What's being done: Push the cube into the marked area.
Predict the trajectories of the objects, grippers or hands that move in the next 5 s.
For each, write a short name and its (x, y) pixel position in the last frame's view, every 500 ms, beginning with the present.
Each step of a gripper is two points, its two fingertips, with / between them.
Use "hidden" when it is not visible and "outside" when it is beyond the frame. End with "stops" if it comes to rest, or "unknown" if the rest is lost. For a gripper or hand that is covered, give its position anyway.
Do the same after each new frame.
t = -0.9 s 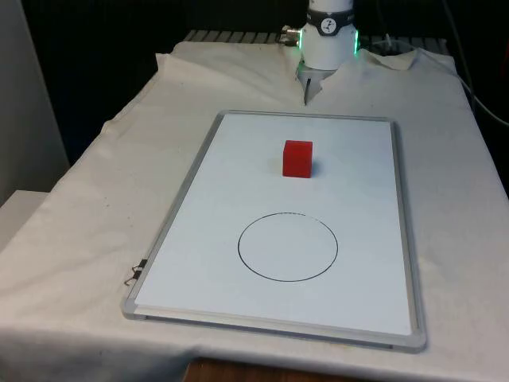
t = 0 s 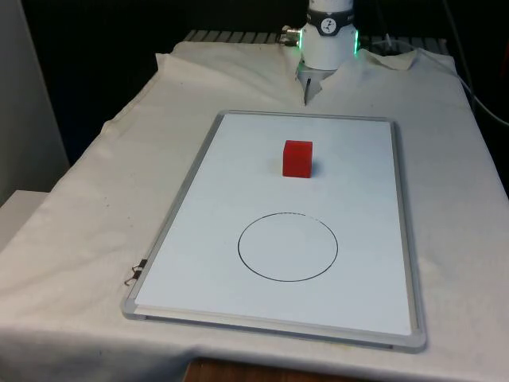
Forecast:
red cube: (297, 159) (297, 159) (297, 159) (297, 159) (297, 159) (297, 159) (297, 160) (295, 167) (296, 176) (296, 187) (294, 200)
black robot gripper: outside (311, 33)/(315, 33) (308, 51)/(312, 51) (303, 84)/(308, 84) (301, 111)/(306, 111) (299, 135)/(303, 135) (296, 154)/(301, 154) (292, 157)/(297, 157) (293, 166)/(298, 166) (296, 181)/(301, 181) (294, 195)/(299, 195)

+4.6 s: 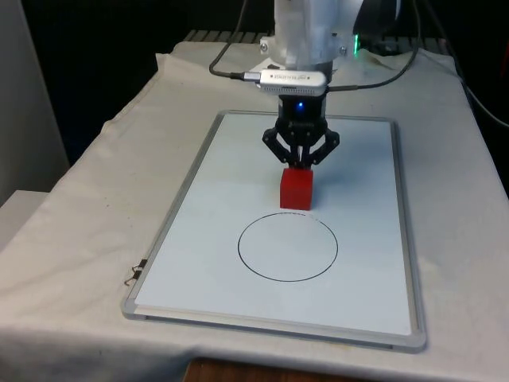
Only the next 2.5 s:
red cube: (297, 189) (293, 203) (290, 218) (287, 224) stops
black robot gripper: (297, 184)/(301, 184) (293, 198)/(298, 198) (290, 213)/(295, 213) (289, 212)/(294, 212) (288, 191)/(293, 191) (291, 156)/(296, 156)

